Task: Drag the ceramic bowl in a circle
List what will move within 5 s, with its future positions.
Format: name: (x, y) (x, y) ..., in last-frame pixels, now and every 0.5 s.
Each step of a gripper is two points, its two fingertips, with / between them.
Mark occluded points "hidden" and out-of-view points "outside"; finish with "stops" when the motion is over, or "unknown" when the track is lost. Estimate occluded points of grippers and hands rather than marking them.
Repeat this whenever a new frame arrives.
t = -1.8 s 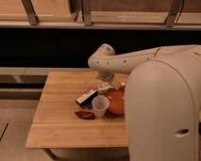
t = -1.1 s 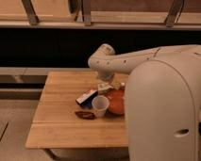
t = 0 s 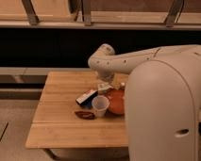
robot's right gripper: (116, 90)/(98, 82) (118, 90)/(100, 81) (125, 94)/(107, 83) (128, 105)/(112, 92) (135, 113)/(118, 102) (137, 110)/(119, 101) (138, 110)/(119, 101) (138, 110)/(119, 101) (139, 113)/(121, 104) (133, 112)/(124, 107) (127, 111)/(124, 110)

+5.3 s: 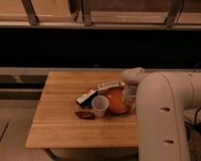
orange ceramic bowl: (118, 100) (119, 98) (113, 96) (116, 100) (124, 98) (119, 96) (116, 98) (123, 99) (122, 97) (115, 99) (114, 102)
clear plastic cup: (100, 106) (100, 106) (99, 106) (98, 108) (98, 108) (98, 108) (98, 109) (97, 110) stops
white labelled bottle: (110, 86) (109, 86) (108, 82) stops
robot's right gripper: (128, 112)/(125, 111) (132, 108)/(129, 107) (125, 106)/(122, 105) (127, 111)/(124, 110) (139, 108)/(136, 107) (133, 102)/(130, 101) (126, 112)/(123, 111) (137, 113)/(134, 112) (139, 104)/(136, 103) (126, 107)/(123, 106) (129, 113)/(125, 112)

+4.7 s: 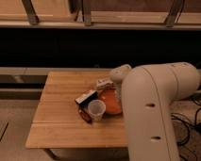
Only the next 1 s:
robot's right gripper: (125, 111)/(122, 110) (130, 114)/(123, 112) (136, 115)/(118, 109)

